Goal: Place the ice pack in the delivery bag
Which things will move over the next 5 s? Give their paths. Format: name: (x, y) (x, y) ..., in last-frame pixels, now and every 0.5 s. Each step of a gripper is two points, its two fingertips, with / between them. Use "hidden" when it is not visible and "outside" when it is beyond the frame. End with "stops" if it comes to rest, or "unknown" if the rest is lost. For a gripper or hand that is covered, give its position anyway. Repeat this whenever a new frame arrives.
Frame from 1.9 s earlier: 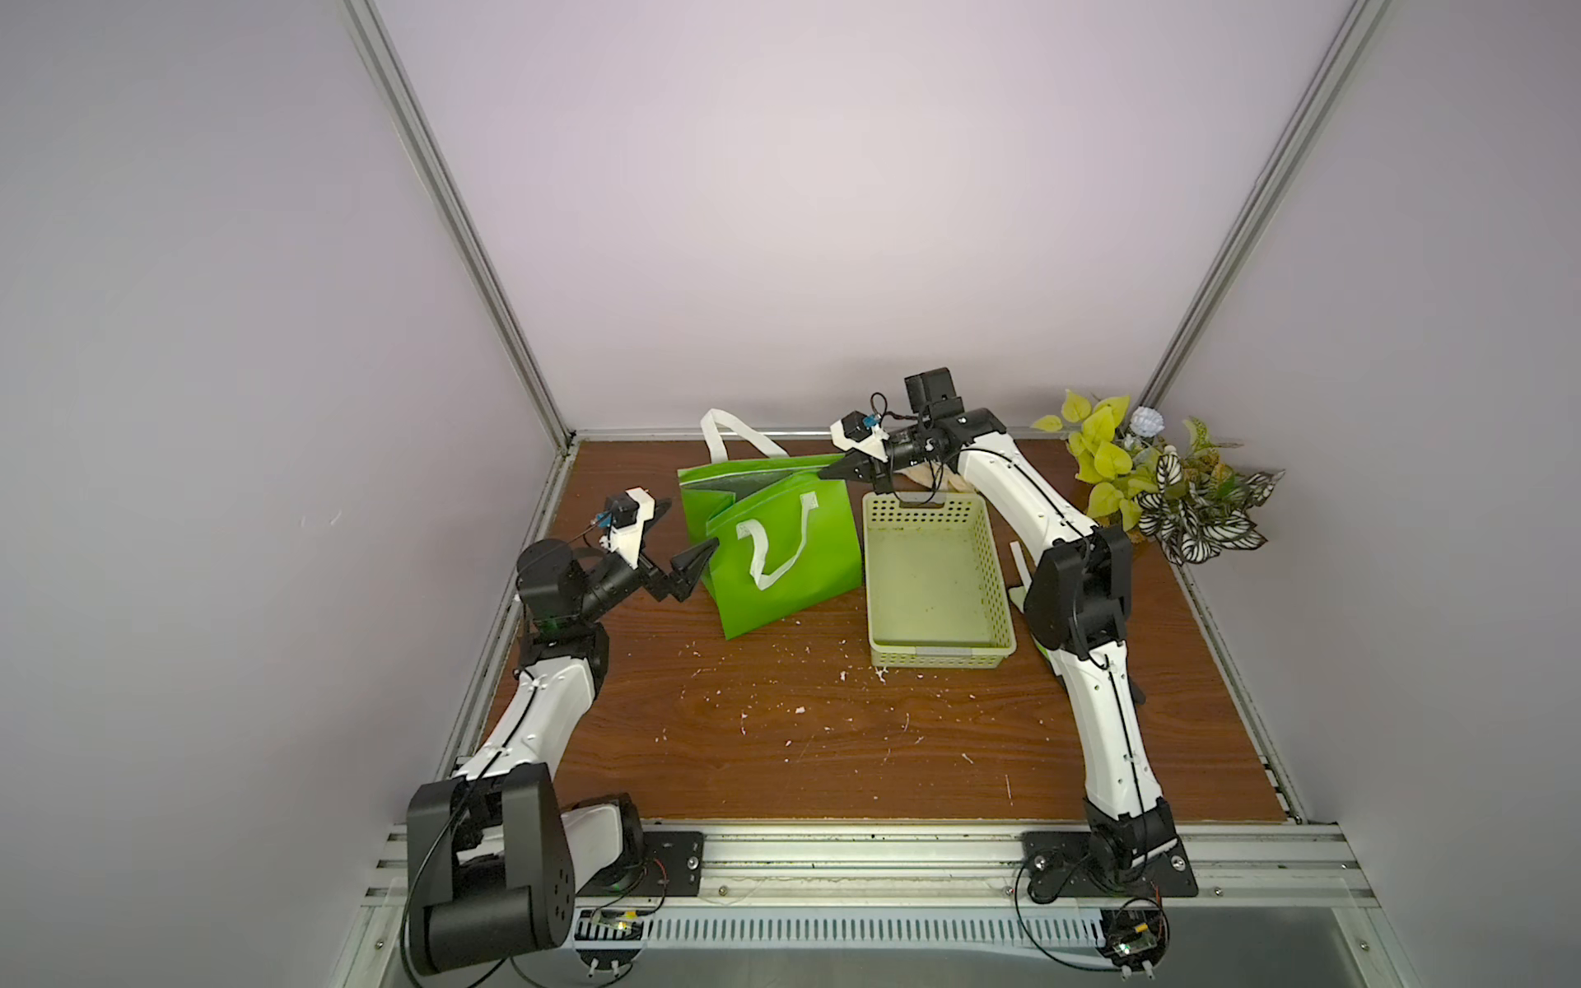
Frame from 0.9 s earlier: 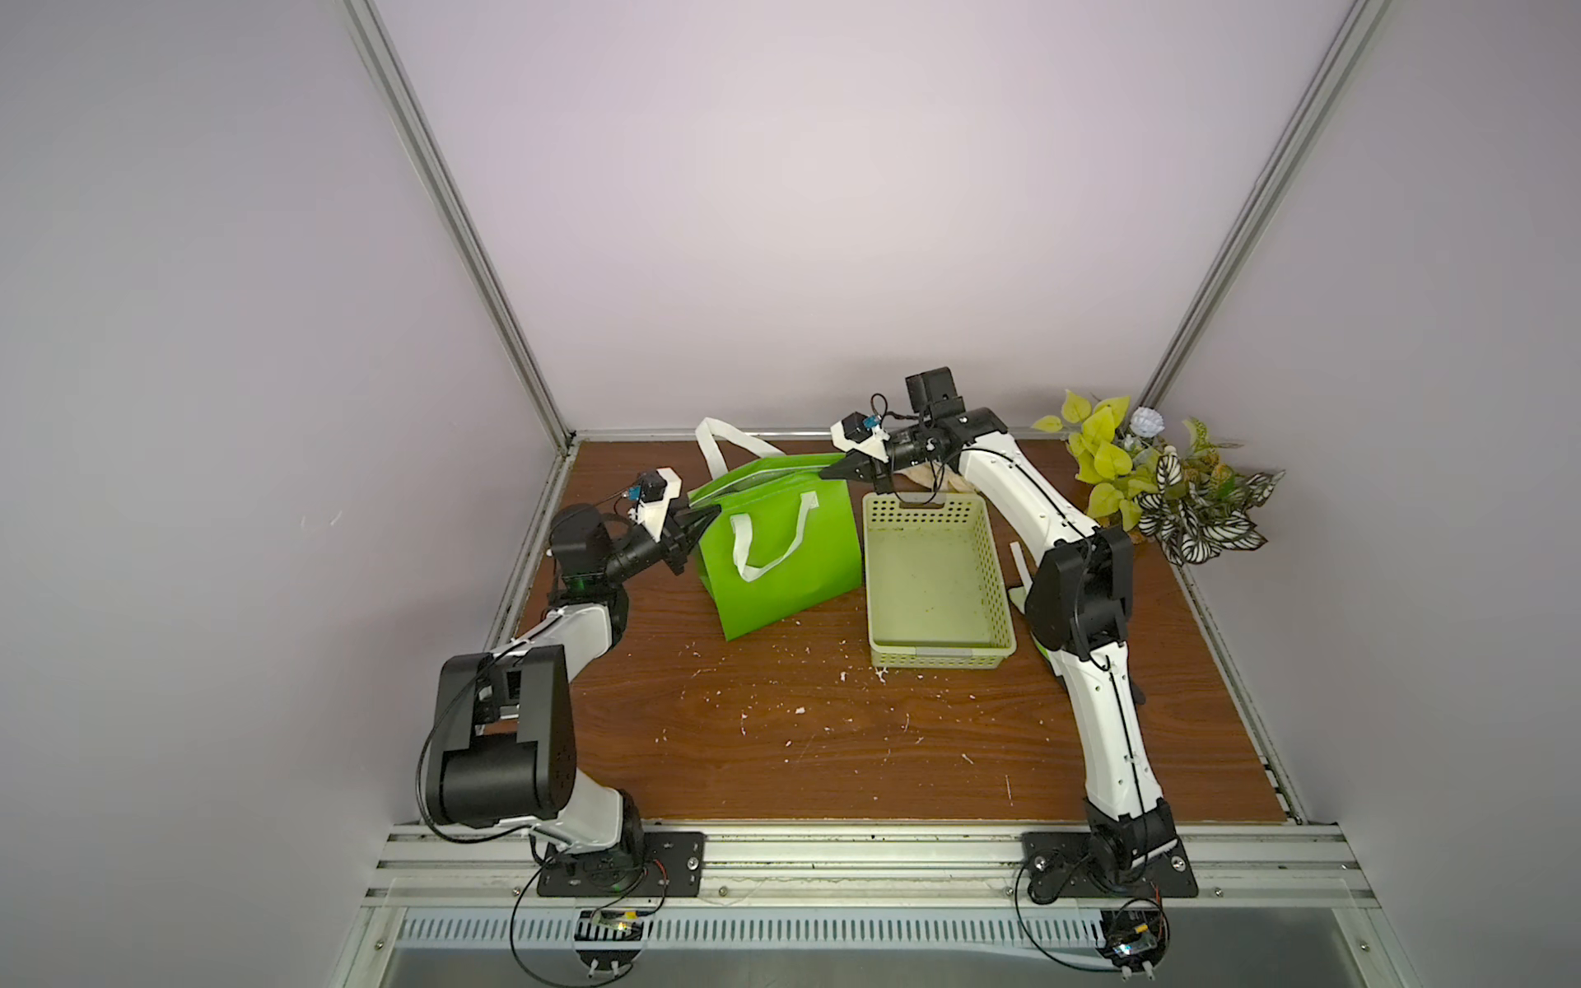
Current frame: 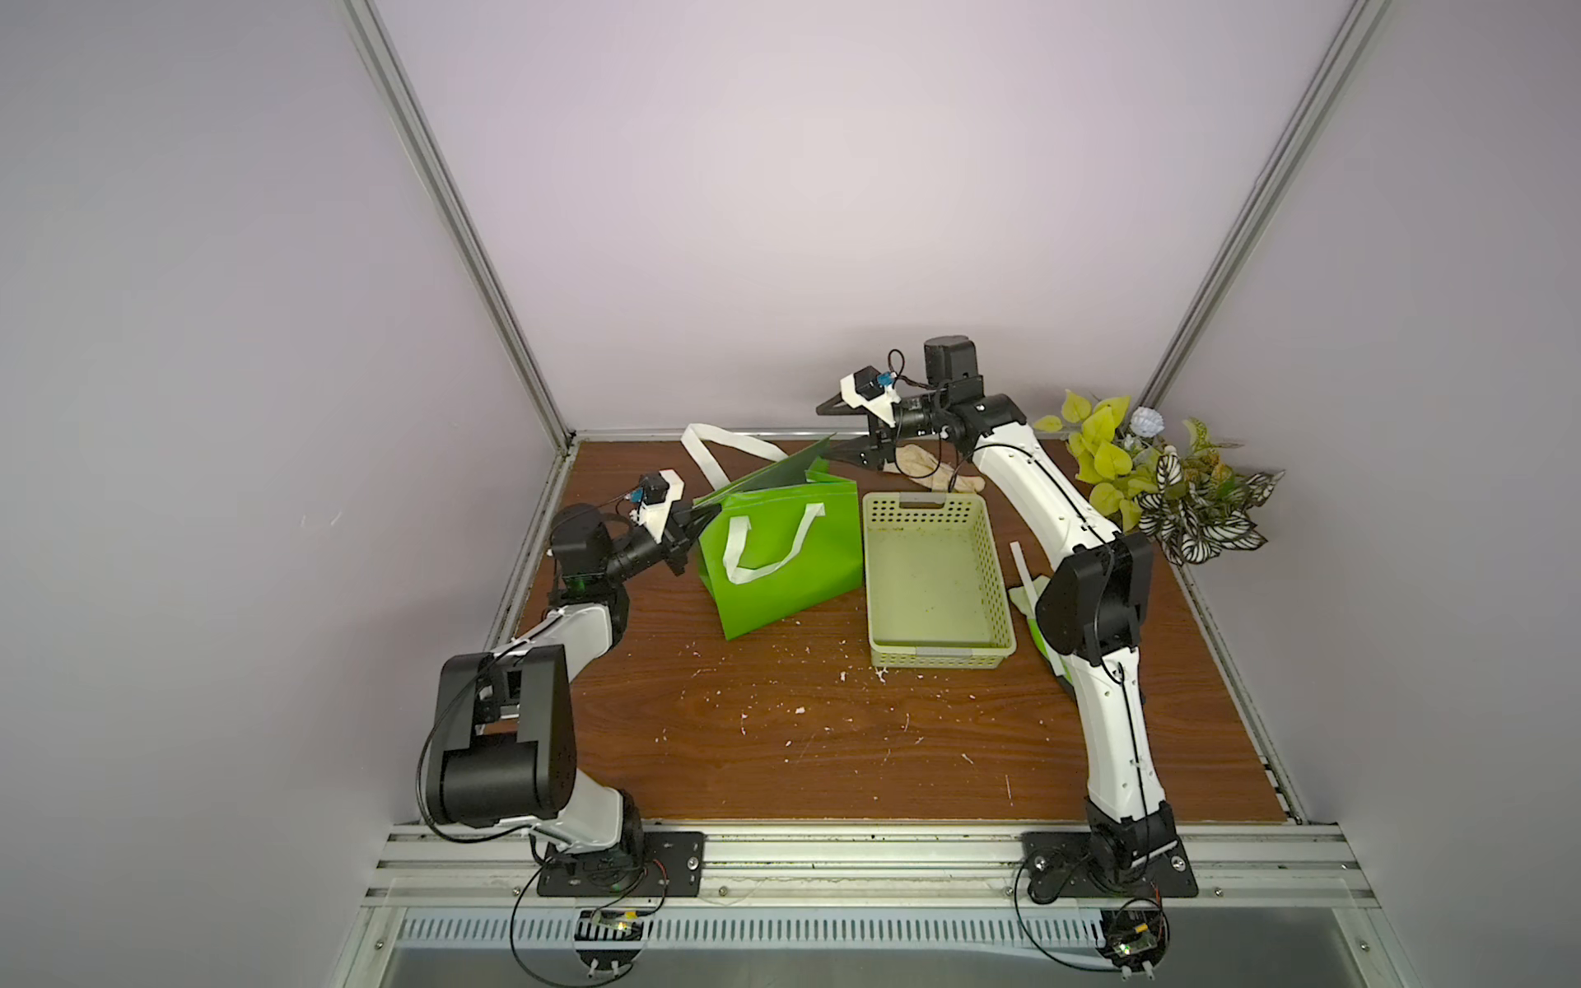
robot's left gripper: (719, 509)/(719, 509) (719, 509)/(719, 509) (719, 511)/(720, 512) (720, 513)/(721, 514) (721, 514)/(721, 515) (721, 515)/(721, 515) (721, 515)/(721, 515) (670, 472)/(702, 502) (647, 426)/(687, 425) (683, 477)/(722, 474) (703, 487)/(742, 489)
robot's right gripper: (821, 451)/(819, 411) (793, 472)/(788, 411) (769, 499)/(760, 434) (784, 501)/(775, 439) (803, 497)/(796, 457) (804, 487)/(800, 465) (799, 476)/(799, 475) stops

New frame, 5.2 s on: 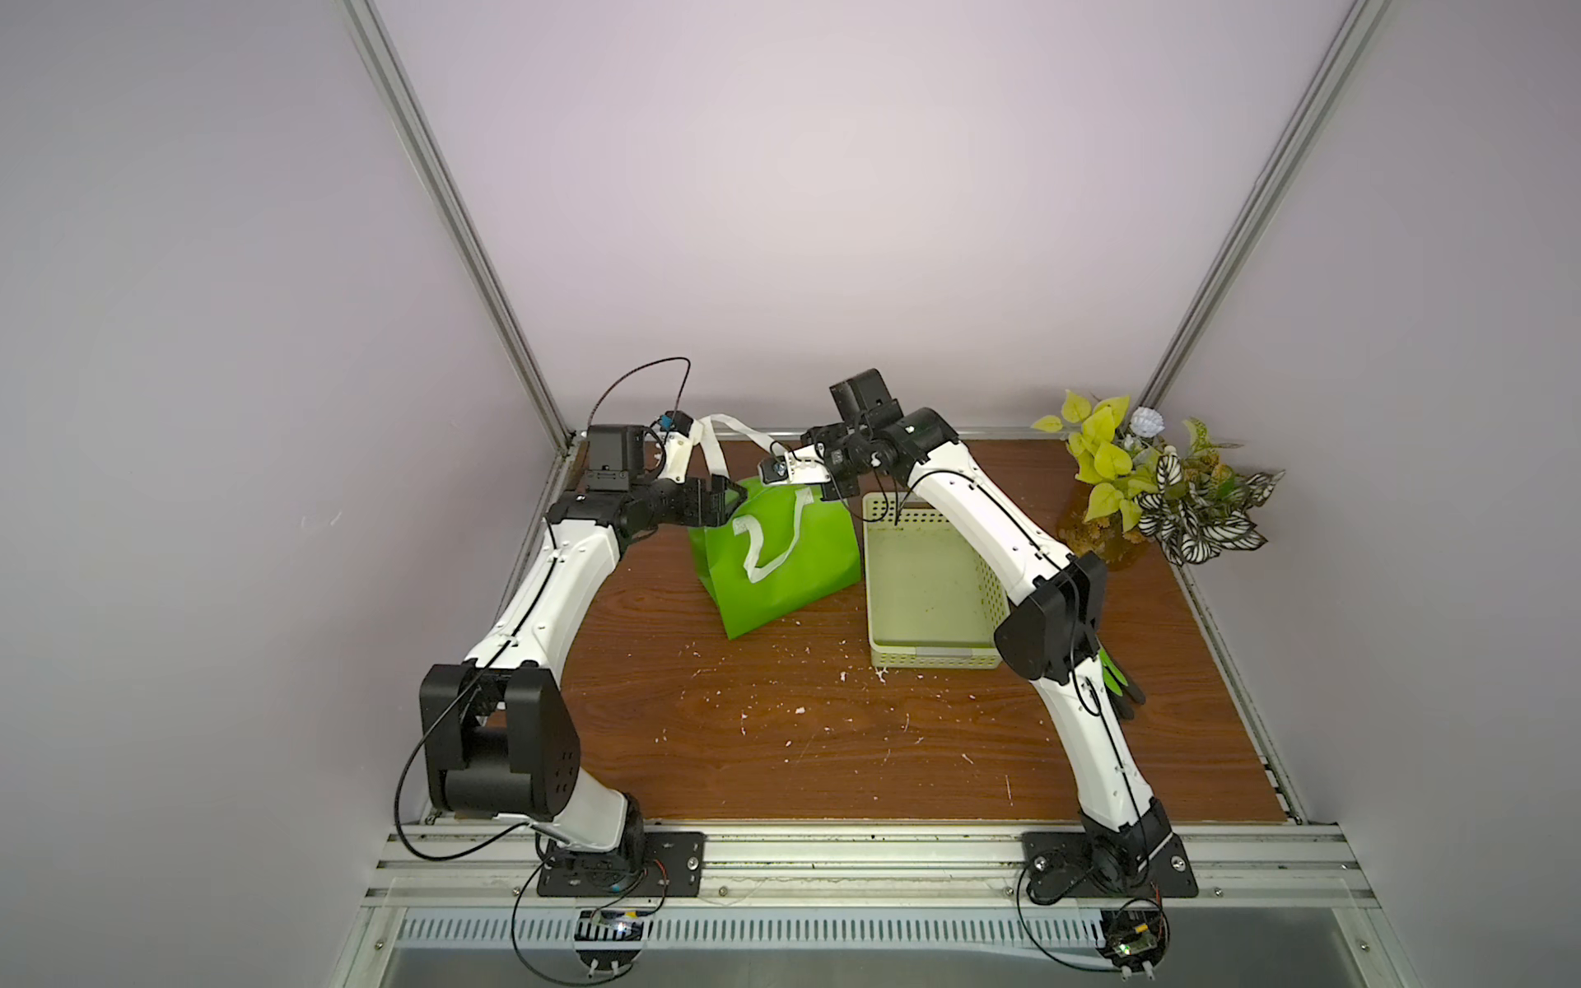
green delivery bag with white handles: (776, 546) (776, 548) (776, 546) (776, 546) (779, 545) (781, 543) (781, 543) (786, 543) (788, 551) (788, 579) (795, 608)
robot's left gripper: (705, 492)/(746, 494) (704, 493)/(747, 500) (702, 491)/(753, 501) (707, 502)/(738, 508) (709, 502)/(722, 506) (718, 505)/(719, 505) (723, 506)/(723, 507) (725, 511)/(725, 512) (731, 516)/(731, 516) (727, 543)/(727, 543) (741, 582)/(741, 582)
robot's right gripper: (795, 473)/(795, 473) (794, 473)/(793, 473) (794, 471)/(794, 471) (794, 470)/(794, 470) (796, 477)/(794, 459) (793, 471)/(789, 423) (768, 461)/(770, 408) (814, 484)/(810, 423) (822, 505)/(814, 443) (882, 547)/(881, 468) (869, 608)/(875, 536)

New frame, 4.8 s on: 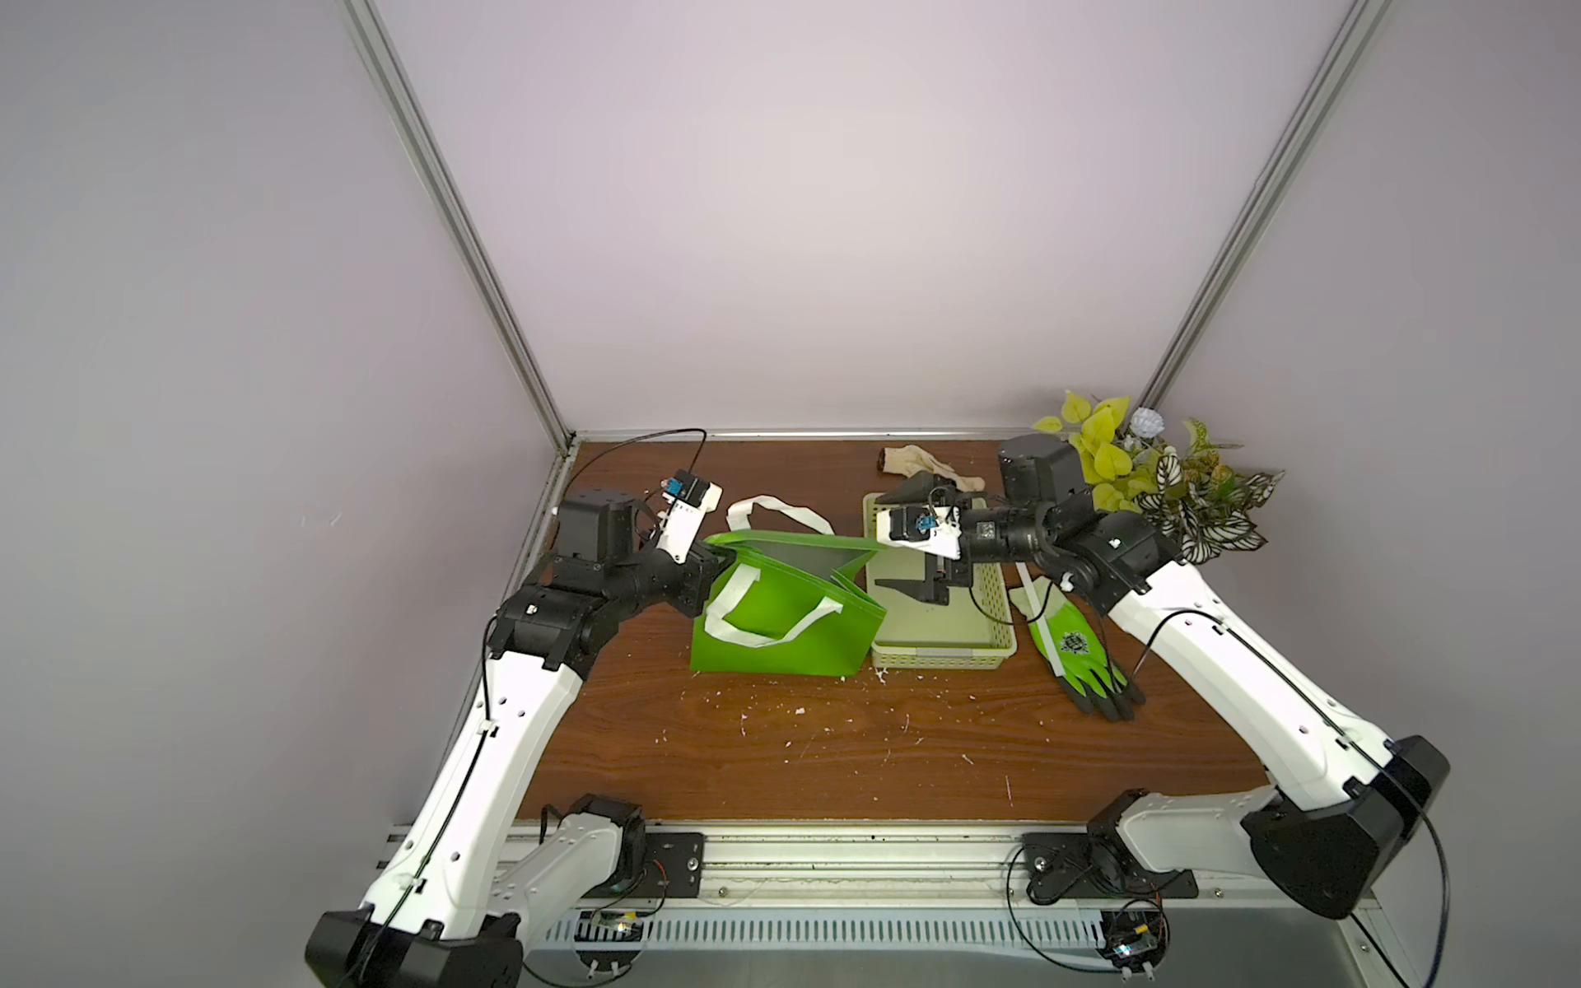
robot's left gripper: (734, 554)/(735, 554) (744, 579)/(745, 579) (746, 576)/(746, 576) (746, 576)/(746, 576) (733, 553)/(759, 569) (724, 513)/(749, 522) (750, 531)/(755, 534) (810, 539)/(815, 543) (798, 531)/(801, 534) (795, 543)/(805, 550) (790, 549)/(809, 562)
robot's right gripper: (876, 577)/(879, 500) (864, 601)/(874, 530) (855, 597)/(862, 528) (848, 579)/(849, 550) (847, 564)/(847, 563) stops

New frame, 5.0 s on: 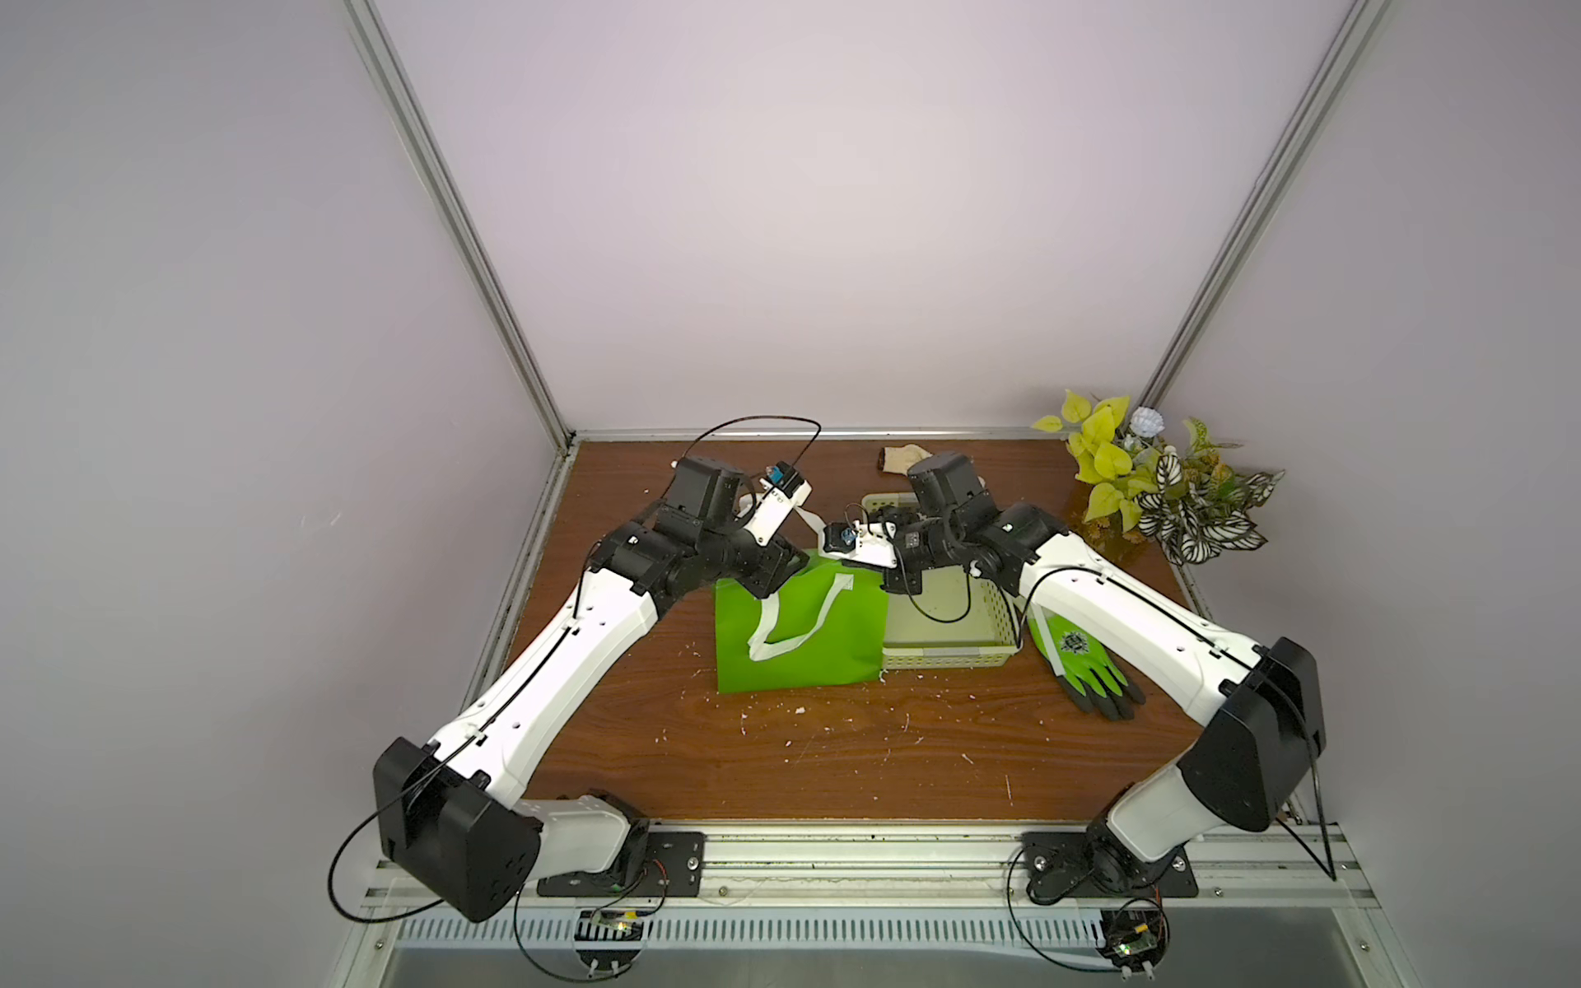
robot's left gripper: (790, 549)/(809, 562) (792, 553)/(811, 568) (783, 561)/(800, 576) (778, 566)/(789, 576) (777, 570)/(787, 579) (763, 583)/(775, 596) (743, 589)/(748, 595) stops
robot's right gripper: (846, 558)/(846, 557) (845, 556)/(846, 550) (847, 558)/(849, 537) (874, 581)/(881, 515) (847, 585)/(849, 538) (850, 563)/(850, 563) (860, 554)/(860, 553) (876, 558)/(876, 557) (872, 578)/(873, 542) (836, 572)/(835, 538) (823, 581)/(820, 546)

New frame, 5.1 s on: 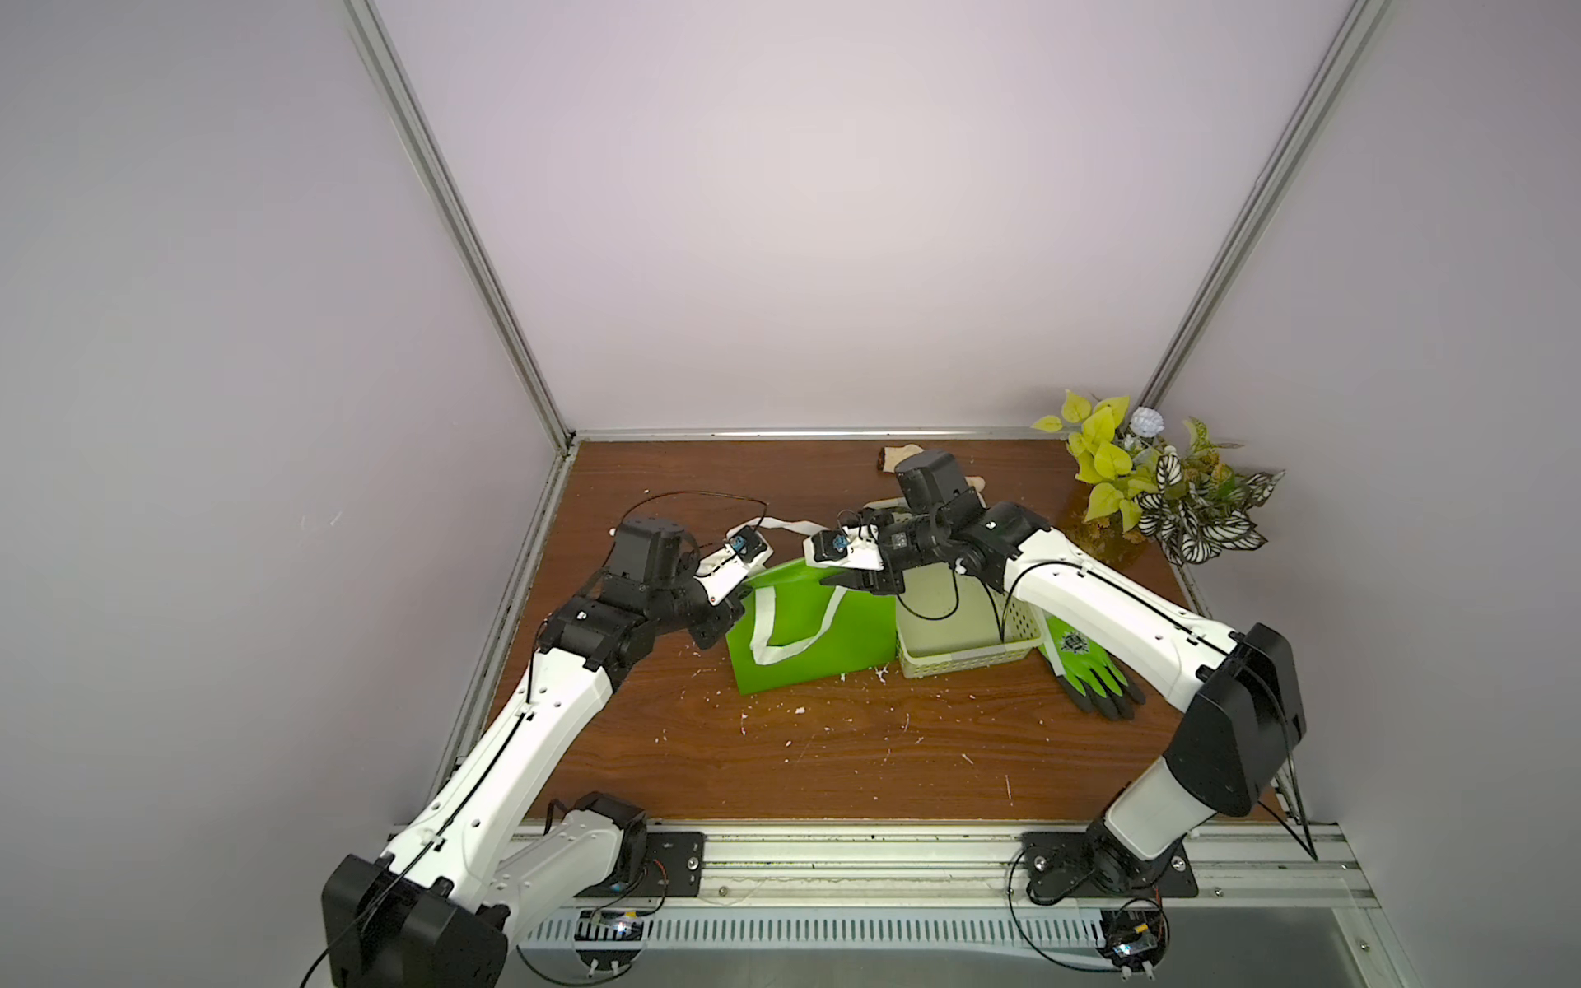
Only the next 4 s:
robot's left gripper: (749, 588)/(749, 589) (748, 583)/(752, 589) (722, 551)/(764, 596) (622, 500)/(699, 513) (533, 578)/(600, 547) (534, 618)/(593, 582) (574, 600)/(634, 575) (600, 589)/(660, 578) (603, 577)/(663, 567)
robot's right gripper: (822, 579)/(820, 550) (823, 563)/(823, 563) (852, 579)/(855, 516) (950, 533)/(999, 479) (1042, 587)/(1107, 580) (1055, 586)/(1119, 593) (1029, 572)/(1089, 570) stops

